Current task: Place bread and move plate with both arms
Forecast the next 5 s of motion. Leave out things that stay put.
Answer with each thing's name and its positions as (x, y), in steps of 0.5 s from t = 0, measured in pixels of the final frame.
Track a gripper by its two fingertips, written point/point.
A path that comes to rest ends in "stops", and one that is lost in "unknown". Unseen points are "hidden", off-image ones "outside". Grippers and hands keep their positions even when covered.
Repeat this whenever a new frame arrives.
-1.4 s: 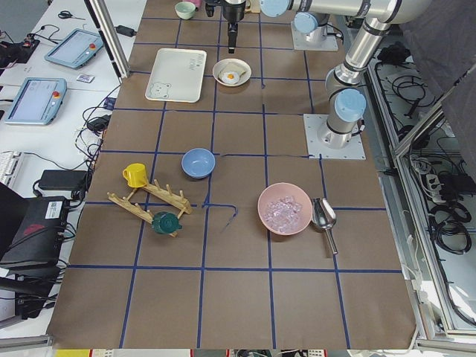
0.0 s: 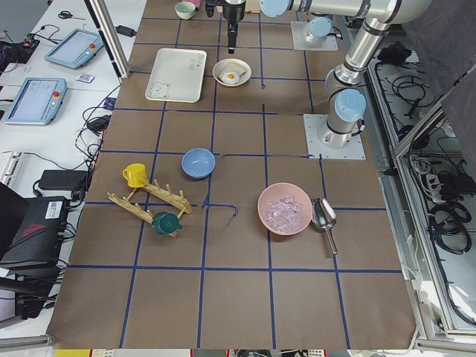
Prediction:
top bread slice: hidden (231, 45) (231, 49) (232, 56) (233, 62) (232, 65) stops
left gripper: outside (223, 42)/(225, 38) (224, 46)/(225, 42) (225, 54)/(226, 49) (224, 56)/(225, 52) (219, 48)/(220, 44) (214, 40)/(214, 35) outside outside outside outside
right gripper: (231, 54)/(231, 45) (231, 54)/(231, 45) (231, 54)/(231, 45) (231, 54)/(231, 45) (231, 54)/(231, 45) (231, 54)/(231, 45) (231, 54)/(231, 45) (231, 54)/(231, 45) (229, 57)/(229, 49) (226, 64)/(225, 55) (223, 70)/(222, 61)

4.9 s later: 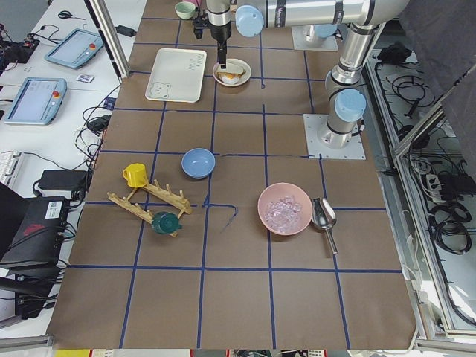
right gripper: (223, 68)/(222, 60) (223, 74)/(222, 65) (225, 79)/(224, 70) (227, 84)/(226, 75) (227, 87)/(227, 77) (227, 88)/(226, 78) (232, 94)/(232, 83) (235, 94)/(234, 84) (235, 91)/(234, 83) (236, 89)/(235, 83) (235, 87)/(234, 83)

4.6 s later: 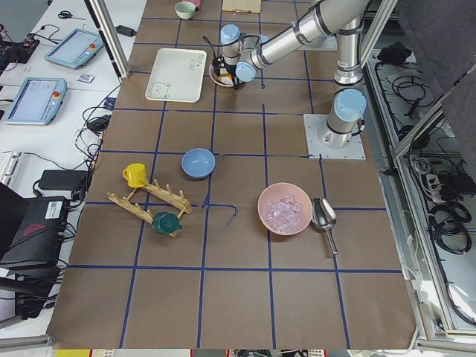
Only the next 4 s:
top bread slice: (226, 69) (226, 68) (221, 64) (214, 61) (200, 64) (186, 67) (176, 69) stops
white plate with bread and fried egg: (228, 73) (228, 72) (222, 68) (216, 65) (202, 68) (188, 70) (178, 72) stops
right gripper: (237, 89)/(235, 83) (234, 86)/(233, 82) (230, 82)/(229, 78) (225, 79)/(223, 75) (210, 82)/(209, 77) (196, 85)/(194, 80) (188, 85)/(186, 78) (199, 75)/(197, 67) (225, 51)/(224, 43)

